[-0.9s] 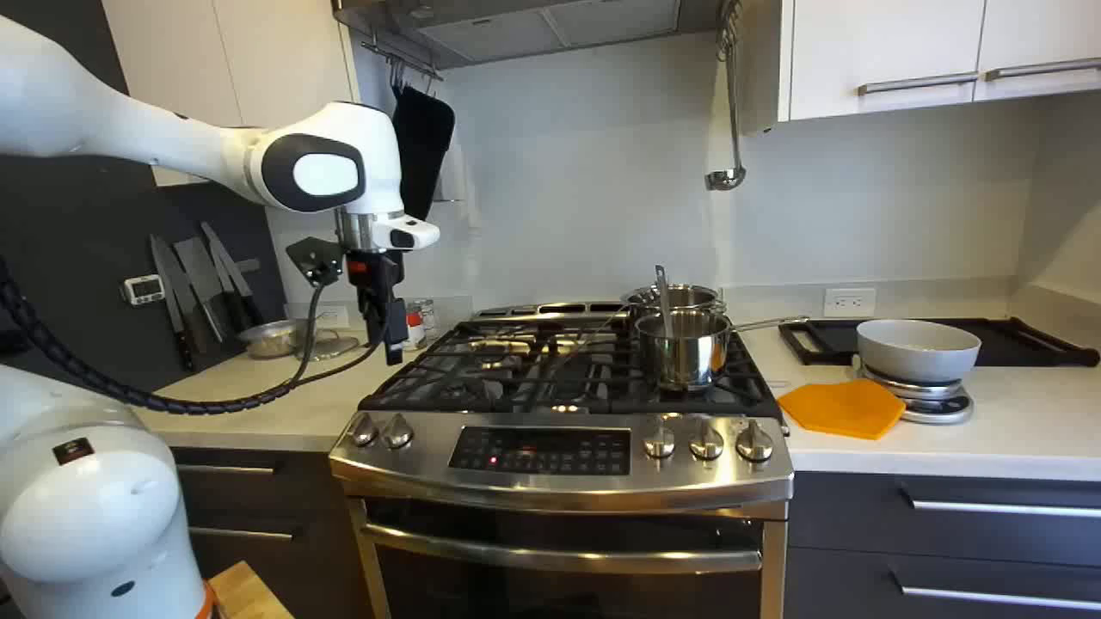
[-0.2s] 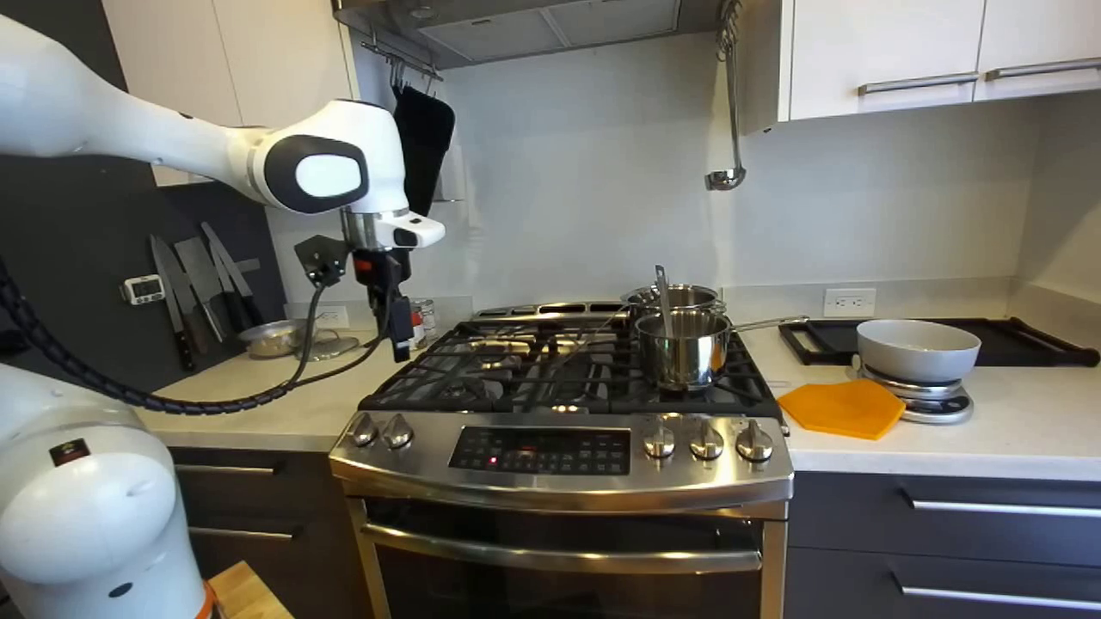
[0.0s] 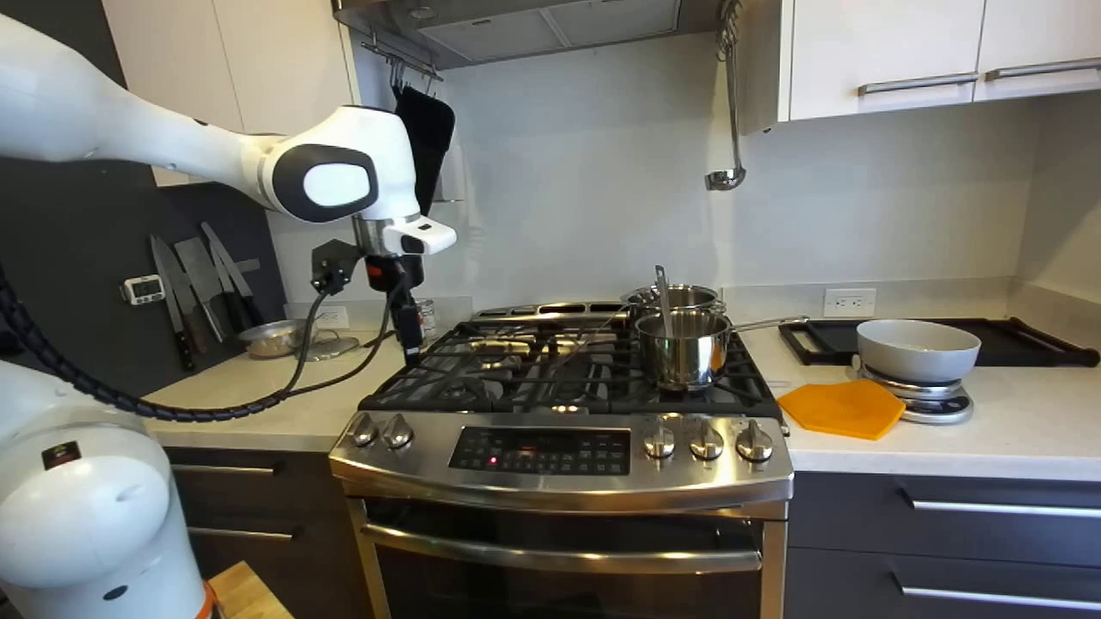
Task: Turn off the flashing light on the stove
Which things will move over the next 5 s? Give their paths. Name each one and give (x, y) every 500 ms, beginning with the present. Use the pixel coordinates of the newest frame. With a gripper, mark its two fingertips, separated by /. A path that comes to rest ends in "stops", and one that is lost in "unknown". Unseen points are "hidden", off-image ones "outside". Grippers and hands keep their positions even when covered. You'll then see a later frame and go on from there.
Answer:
gripper: (415, 366)/(405, 343) (425, 397)/(430, 372) (464, 408)/(467, 400) (472, 426)/(472, 426) (478, 454)/(478, 453) (479, 455)/(479, 455) (479, 465)/(479, 465) (491, 463)/(492, 462) stops

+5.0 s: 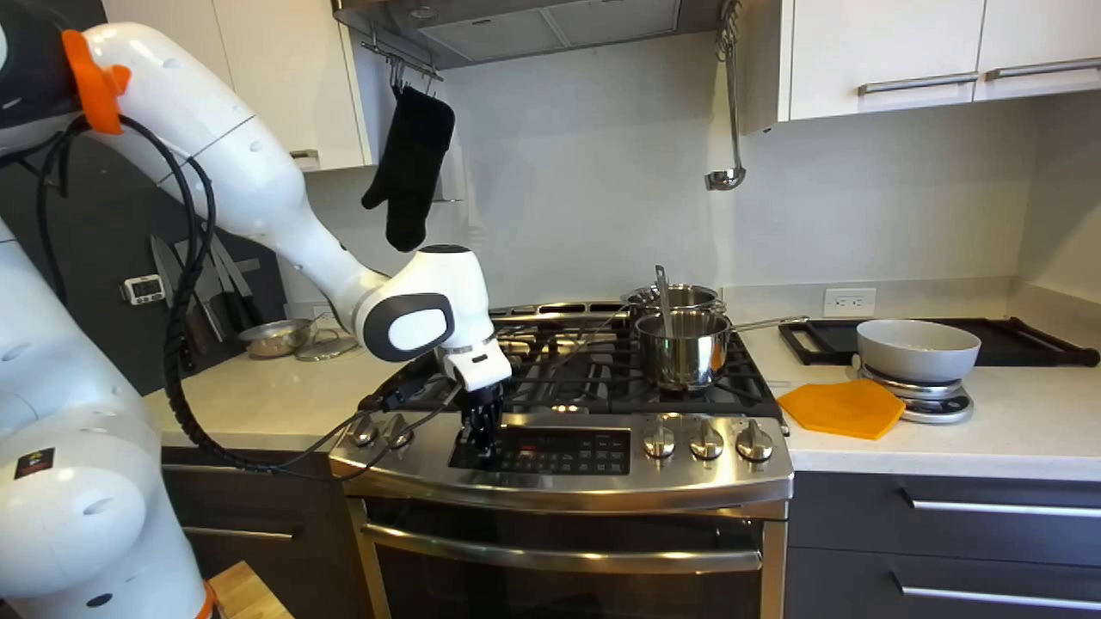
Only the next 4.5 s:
gripper: (491, 465)/(491, 465) (491, 465)/(491, 465) (491, 465)/(491, 464) (491, 464)/(491, 464) (491, 464)/(492, 464) (491, 464)/(492, 464) (492, 464)/(492, 464) (490, 462)/(491, 462) (467, 430)/(468, 428) (449, 388)/(449, 375)

